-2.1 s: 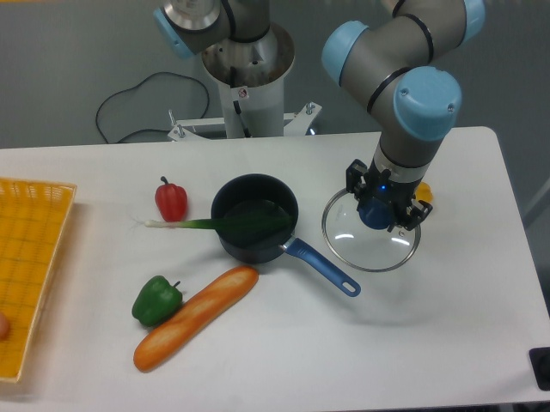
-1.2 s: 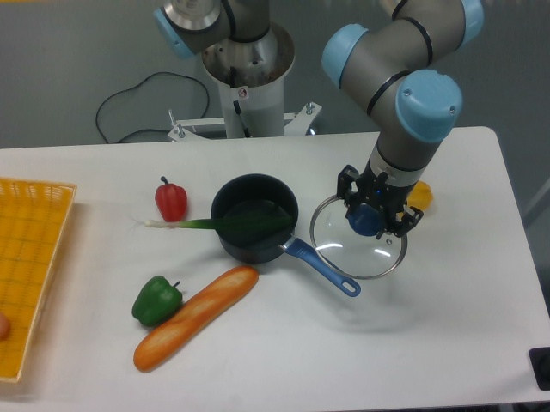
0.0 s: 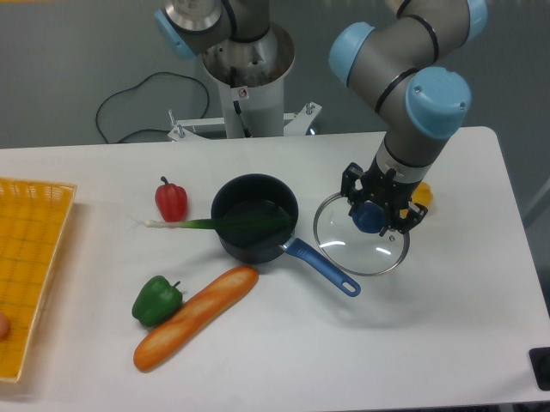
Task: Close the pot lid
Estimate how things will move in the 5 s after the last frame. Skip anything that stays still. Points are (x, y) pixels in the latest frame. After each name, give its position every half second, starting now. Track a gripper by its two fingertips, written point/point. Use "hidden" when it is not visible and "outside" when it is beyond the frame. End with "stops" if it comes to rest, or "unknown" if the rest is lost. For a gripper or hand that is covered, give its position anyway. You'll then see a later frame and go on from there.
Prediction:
glass lid with blue knob: (361, 233) (363, 233) (358, 233) (352, 232) (346, 229) (328, 225) (303, 219) (279, 213) (265, 207) (260, 208) (258, 212)
gripper: (373, 228)/(361, 219) (376, 226)/(363, 218) (370, 227)/(358, 219) (364, 228)/(352, 220) (359, 224)/(347, 216) (337, 222)/(326, 214) (315, 214)/(304, 206) (291, 207)/(280, 199) (274, 201)/(264, 193) (272, 199)/(261, 191) (271, 208)/(261, 199)

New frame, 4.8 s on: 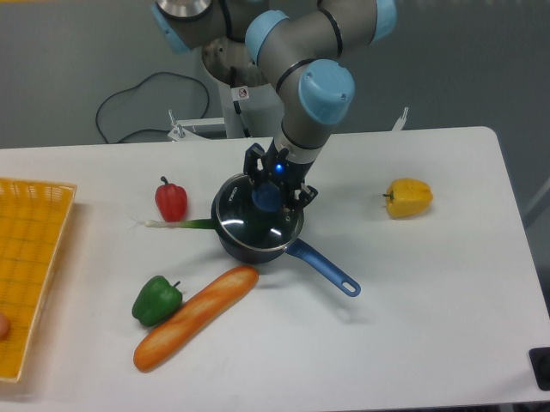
green onion: (223, 224) (223, 224) (223, 224) (223, 224) (223, 224) (223, 224) (223, 224) (225, 217) (228, 204) (229, 198) (229, 198)

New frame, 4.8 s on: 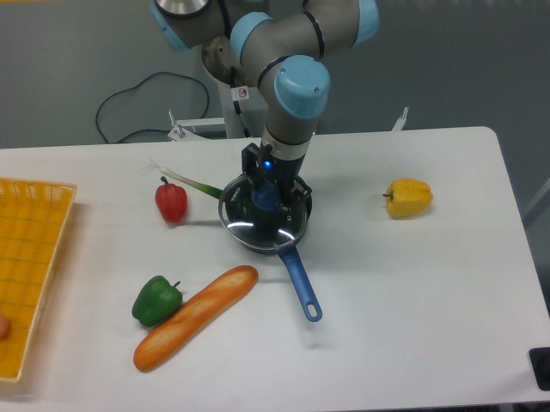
glass lid with blue knob: (263, 211) (264, 208) (265, 206) (268, 201) stops
green onion: (229, 198) (229, 198) (231, 195) (231, 194) (231, 194) (231, 194) (232, 193) (233, 191) (234, 190) stops
gripper: (273, 206)/(263, 198) (272, 203)/(263, 195) (274, 201)/(264, 193) (277, 196)/(268, 187) (278, 194)/(269, 185) (276, 194)/(268, 185) (276, 194)/(267, 185) (279, 195)/(270, 185) (280, 196)/(269, 185) (282, 199)/(267, 183) (289, 203)/(266, 179)

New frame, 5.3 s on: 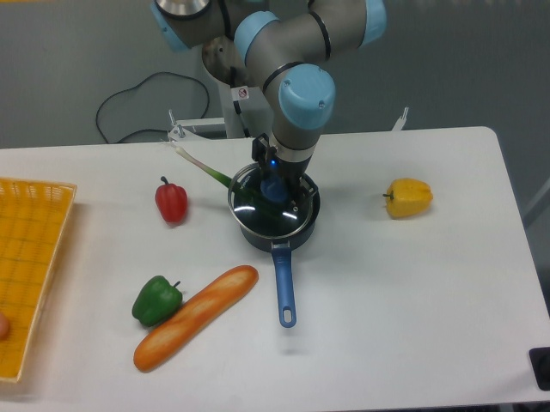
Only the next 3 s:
gripper: (289, 201)/(266, 177) (298, 205)/(267, 174) (320, 206)/(285, 175) (353, 197)/(316, 167) (413, 164)/(375, 135) (472, 116)/(436, 87) unknown

